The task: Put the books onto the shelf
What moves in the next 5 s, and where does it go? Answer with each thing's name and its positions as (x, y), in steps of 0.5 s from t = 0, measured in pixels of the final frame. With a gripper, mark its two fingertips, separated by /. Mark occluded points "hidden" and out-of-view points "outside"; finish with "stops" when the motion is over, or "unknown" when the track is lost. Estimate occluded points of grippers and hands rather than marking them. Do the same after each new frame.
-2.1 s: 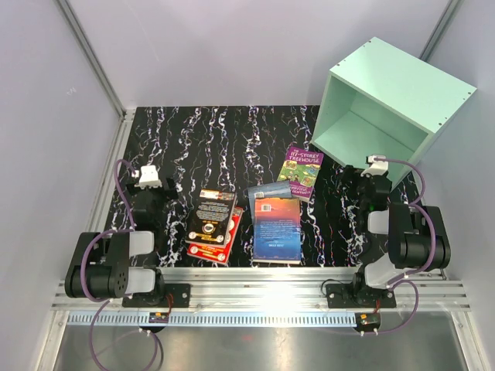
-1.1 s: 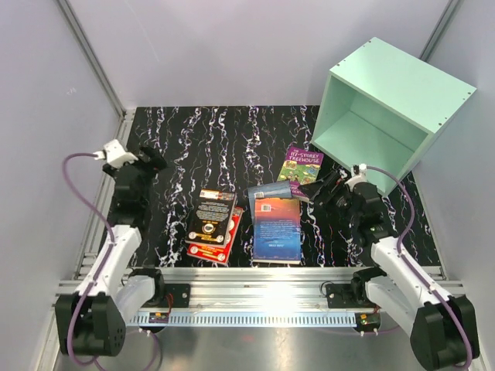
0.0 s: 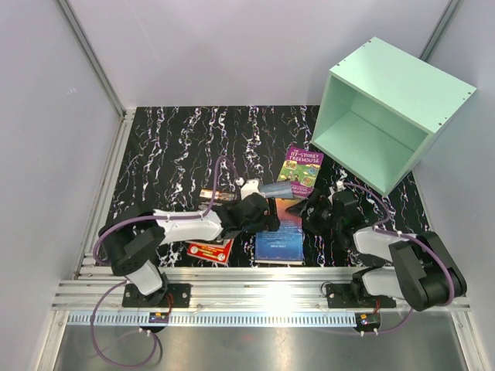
blue and orange book: (279, 230) (284, 235) (295, 222) (315, 130) (374, 75) (392, 63) (381, 65) stops
robot's left gripper: (256, 224)/(280, 223) (264, 223)/(289, 223) (259, 216)/(284, 216) (234, 222)/(259, 221) (227, 228)/(252, 228) (232, 235)/(257, 236) (236, 233)/(261, 234) (237, 228)/(263, 230) (239, 218)/(264, 218) (245, 222)/(270, 223) (250, 218)/(274, 219)
robot's right gripper: (287, 211)/(298, 224) (300, 222)/(305, 226) (305, 206)/(310, 209) (326, 112)/(333, 115) (435, 27)/(438, 35) (413, 51)/(414, 59) (408, 40)/(410, 63) (413, 64)/(426, 90) (301, 188)/(319, 201) (288, 198)/(303, 212) (287, 201)/(293, 208)

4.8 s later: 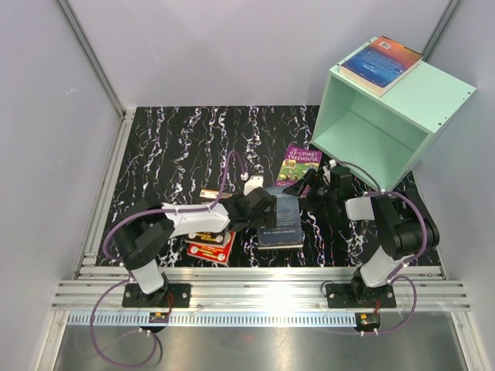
dark blue book: (279, 217) (271, 230) (293, 173) (387, 51) (390, 49) (386, 57) stops
purple Treehouse book: (298, 172) (298, 172) hidden (298, 172) (298, 172) (298, 172) (298, 172) (298, 172) (298, 172) (296, 174) (286, 182)
robot's left gripper: (250, 219)/(274, 220) (251, 217)/(275, 218) (234, 201)/(259, 199) (217, 225)/(242, 223) (219, 227)/(244, 225) (220, 227)/(245, 226) (228, 216)/(254, 216) (243, 176)/(268, 174) (270, 158)/(291, 159) (274, 164)/(294, 164) (273, 169)/(292, 168)
robot's right gripper: (284, 192)/(294, 204) (287, 217)/(287, 218) (307, 153)/(309, 154) (425, 9)/(426, 12) (410, 47)/(410, 50) (421, 33)/(421, 60) (406, 68)/(415, 93) (319, 168)/(334, 184) (308, 180)/(322, 197) (302, 164)/(311, 176) (300, 181)/(300, 181)

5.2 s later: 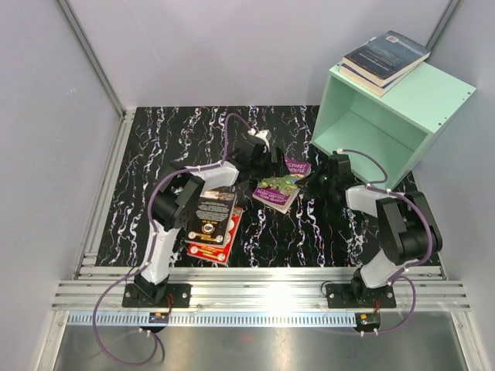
purple Treehouse book: (282, 185) (285, 195) (290, 201) (329, 171) (342, 166) (334, 163) (326, 160) (328, 160) (329, 159) (336, 145) (336, 143)
robot's left gripper: (271, 174)/(291, 173) (270, 191)/(290, 189) (264, 196)/(285, 195) (242, 198)/(263, 198) (233, 208)/(255, 208) (234, 209)/(256, 210) (242, 214)/(263, 215) (298, 202)/(299, 202) (325, 183)/(326, 183) (313, 155)/(314, 154) (307, 159)/(308, 159)
robot's right gripper: (296, 184)/(297, 185) (289, 186)/(295, 192) (294, 195)/(297, 197) (337, 159)/(340, 162) (351, 156)/(354, 159) (344, 154)/(352, 165) (338, 159)/(352, 177) (360, 186)/(361, 187) (359, 208)/(360, 209) (355, 210)/(356, 211) (354, 207)/(355, 208)

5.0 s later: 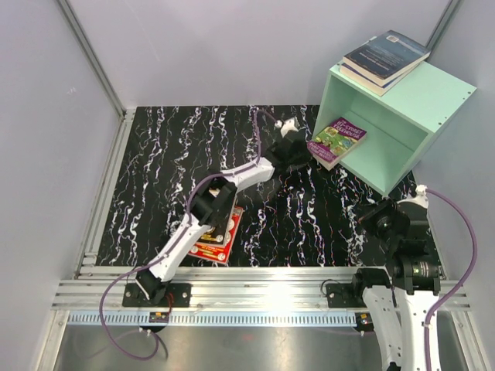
black book: (211, 218) (211, 218) (211, 218) (211, 218) (211, 218) (211, 218) (211, 218) (211, 218) (210, 218) (240, 202) (280, 181)
robot's left gripper: (311, 153)/(311, 153) (304, 157)/(304, 157) (326, 151)/(327, 150) (304, 155)/(314, 150) (231, 167)/(253, 162) (180, 201)/(205, 192) (177, 221)/(197, 209) (190, 209)/(208, 199) (192, 207)/(210, 197) (194, 205)/(211, 195) (192, 211)/(210, 201)
robot's right gripper: (354, 207)/(355, 208) (353, 206)/(353, 207) (351, 206)/(351, 207) (345, 207)/(350, 212) (309, 207)/(324, 219) (256, 209)/(278, 216) (228, 210)/(247, 219) (227, 202)/(246, 211) (217, 192)/(234, 201) (225, 203)/(227, 204) (263, 182)/(264, 183)

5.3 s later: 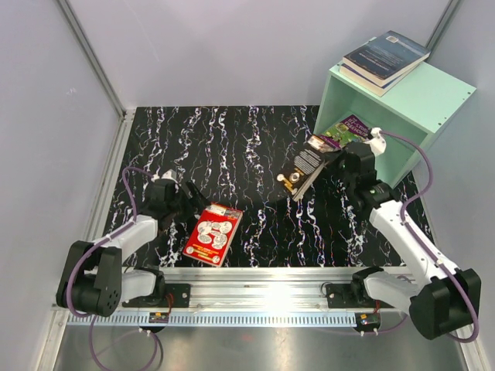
black book: (306, 166) (335, 165) (333, 150) (333, 148) (321, 157) (317, 161) (322, 159) (329, 154) (344, 141) (351, 134) (350, 134)
red book: (213, 234) (216, 236) (219, 239) (221, 240) stops
robot's left gripper: (193, 213)/(211, 203) (204, 217)/(223, 209) (209, 219)/(227, 213) (213, 219)/(231, 213) (240, 182)/(260, 178) (269, 173)/(279, 172) (291, 177)/(291, 177) (303, 173)/(303, 173) (318, 158)/(319, 157) (321, 138)/(338, 128) (241, 166)/(264, 161)
robot's right gripper: (327, 156)/(327, 156) (357, 158)/(357, 158) (355, 150)/(355, 150) (363, 131)/(368, 151) (360, 131)/(367, 151) (367, 145)/(375, 163) (363, 172)/(370, 186) (365, 188)/(372, 200) (362, 198)/(371, 210) (358, 200)/(367, 212) (305, 198)/(321, 211)

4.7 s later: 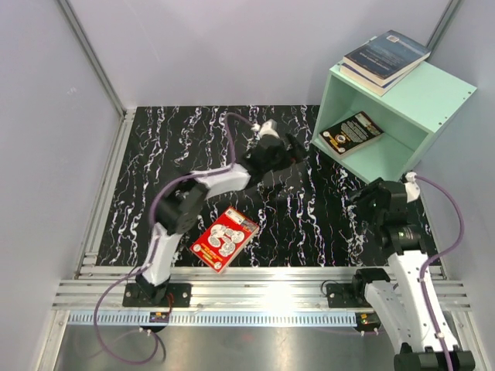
red book: (224, 240) (224, 240) (219, 238) (220, 237) (235, 238) (269, 219) (317, 174) (334, 147) (343, 139) (353, 131) (352, 121)
robot's left gripper: (290, 159)/(309, 151) (208, 204)/(232, 198) (196, 223)/(218, 216) (212, 220)/(231, 213) (227, 225)/(246, 219) (228, 229)/(247, 224) (230, 230)/(248, 225) (249, 213)/(268, 209) (284, 168)/(304, 168) (300, 160)/(320, 158) (303, 164)/(321, 161)
robot's right gripper: (350, 193)/(359, 205) (265, 230)/(283, 239) (232, 234)/(248, 244) (240, 237)/(243, 239) (240, 227)/(248, 232) (268, 221)/(270, 222) (342, 149)/(344, 151) (340, 136)/(342, 138) (347, 133)/(349, 135) (367, 121)/(371, 130) (366, 96)/(372, 112)

